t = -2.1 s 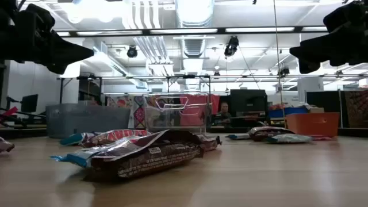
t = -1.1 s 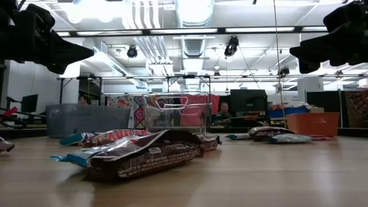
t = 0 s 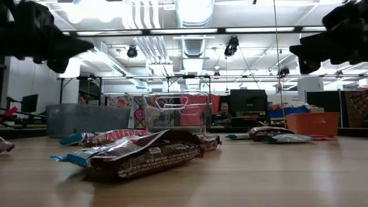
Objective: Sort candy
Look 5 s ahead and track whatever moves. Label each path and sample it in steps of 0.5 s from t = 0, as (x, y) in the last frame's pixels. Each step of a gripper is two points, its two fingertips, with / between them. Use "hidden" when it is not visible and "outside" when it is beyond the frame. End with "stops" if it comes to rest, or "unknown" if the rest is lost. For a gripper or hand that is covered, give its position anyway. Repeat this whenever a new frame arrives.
brown wrapped candy bar: (271, 133) (271, 133) (271, 133) (271, 133) (271, 133) (271, 133) (270, 133) (255, 109) (229, 78) (191, 69) (183, 98)
robot's left gripper: (92, 43)/(92, 43) (92, 30)/(92, 30) (98, 39)/(98, 39) (103, 51)/(103, 51) (106, 48)/(106, 48) (106, 47)/(106, 47) (107, 48)/(107, 48) (107, 48)/(107, 48) (107, 48)/(107, 48) (106, 42)/(106, 42) (108, 25)/(108, 25)
robot's right gripper: (298, 51)/(290, 58) (296, 51)/(290, 60) (289, 69)/(285, 76) (286, 85)/(285, 90) (277, 99)/(275, 100) (281, 121)/(276, 122) (283, 134)/(279, 133) (280, 125)/(279, 125) (230, 72)/(230, 72) (191, 69)/(192, 69) (191, 100)/(191, 100)

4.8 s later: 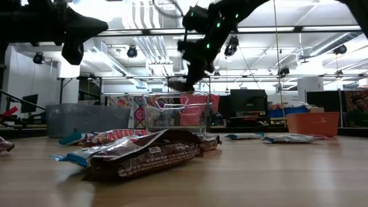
brown wrapped candy bar: (181, 86) (187, 116) (188, 128) stops
blue and white candy bar: (79, 139) (79, 139) (79, 139) (79, 139) (79, 139) (79, 139) (79, 139) (77, 139) (80, 132) (87, 105) (95, 77)
robot's left gripper: (107, 26)/(107, 26) (109, 28)/(109, 28) (111, 35)/(111, 35) (109, 32)/(109, 32) (103, 70)/(103, 70) (68, 89)/(69, 88) (63, 126)/(74, 130) (63, 139)/(71, 145) (69, 144)/(69, 144) (71, 108)/(71, 108) (88, 50)/(88, 50)
robot's right gripper: (188, 89)/(188, 89) (194, 114)/(194, 113) (192, 116)/(193, 114) (192, 87)/(195, 87) (217, 47)/(218, 52) (251, 6)/(247, 17) (257, 7)/(252, 18) stops

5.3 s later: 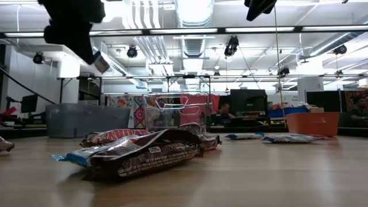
blue and white candy bar: (99, 60) (99, 81) (97, 97) hidden hidden hidden hidden hidden hidden hidden hidden
robot's left gripper: (91, 64)/(91, 64) (91, 86)/(91, 86) (89, 97)/(89, 97) (89, 104)/(88, 105) (90, 97)/(88, 99) (115, 61)/(116, 59) (122, 37)/(122, 33) (119, 34)/(119, 30) (122, 34)/(122, 30) stops
robot's right gripper: (254, 8)/(250, 19) (253, 7)/(249, 18) (253, 7)/(248, 17) (252, 7)/(248, 17) (252, 7)/(248, 18) (257, 20)/(255, 30) (281, 58)/(274, 63) (300, 82)/(293, 84) (308, 113)/(298, 109) (299, 125)/(291, 121) (303, 133)/(295, 128)

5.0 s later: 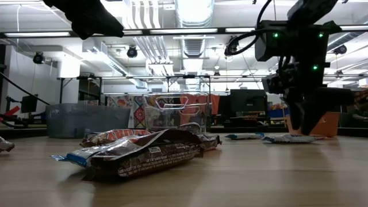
red candy packet: (311, 137) (308, 135) (306, 132) (293, 108) (278, 78) (292, 87) (306, 96) hidden hidden hidden hidden
robot's left gripper: (122, 34)/(122, 30) (122, 34)/(122, 30) (122, 34)/(122, 31) (122, 34)/(122, 31) (122, 34)/(122, 31) (122, 34)/(122, 31) (122, 34)/(122, 31) (121, 36)/(121, 32) (121, 37)/(121, 33) (121, 37)/(121, 33) (115, 35)/(114, 30)
robot's right gripper: (303, 133)/(295, 128) (307, 142)/(298, 137) (305, 140)/(304, 139) (295, 119)/(294, 118) (278, 79)/(278, 80) (283, 88)/(284, 88) (305, 100)/(307, 99) (307, 100)/(309, 100) (301, 102)/(311, 100) (293, 97)/(304, 96) (266, 70)/(274, 73)

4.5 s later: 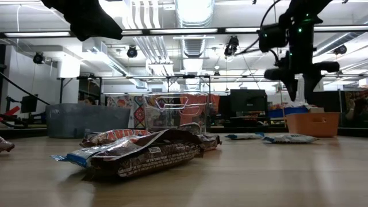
red candy packet: hidden hidden hidden hidden hidden hidden (130, 110) (158, 33) (172, 33) (182, 38) (213, 56)
robot's left gripper: (121, 37)/(121, 33) (115, 35)/(114, 30) (107, 69)/(104, 66) (113, 114)/(106, 118) (114, 137)/(109, 146) (110, 143)/(110, 143) (114, 105)/(114, 105) (141, 35)/(141, 35) (159, 32)/(159, 32) (160, 37)/(159, 36) (141, 48)/(137, 45)
robot's right gripper: (293, 97)/(304, 96) (266, 70)/(274, 73) (264, 44)/(268, 50) (268, 38)/(270, 45) (266, 37)/(269, 45) (264, 46)/(266, 53) (248, 44)/(248, 49) (201, 21)/(202, 24) (193, 23)/(193, 28) (194, 27)/(194, 27) (227, 52)/(227, 53)

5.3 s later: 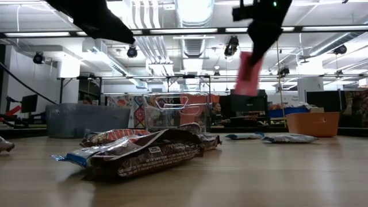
red candy packet: (249, 74) (291, 92) (300, 101) hidden hidden hidden hidden hidden hidden hidden hidden
blue and white candy bar: (106, 137) (106, 137) (106, 137) (106, 137) (106, 137) (106, 137) (106, 137) (106, 137) (106, 136) (104, 128) (108, 90)
robot's left gripper: (133, 40)/(132, 36) (132, 45)/(131, 41) (132, 47)/(131, 44) (132, 48)/(131, 44) (130, 50)/(129, 46) (103, 81)/(99, 79) (111, 119)/(107, 124) (116, 133)/(113, 139) (114, 140)/(113, 143) (115, 128)/(115, 128) (112, 74)/(112, 74)
robot's right gripper: (255, 64)/(255, 64) (291, 83)/(291, 83) (302, 92)/(302, 92) (305, 100)/(306, 97) (300, 99)/(303, 97) (275, 71)/(278, 72) (266, 51)/(267, 55) (266, 53)/(268, 56) (269, 50)/(270, 54) (270, 48)/(270, 53) (267, 47)/(268, 51)

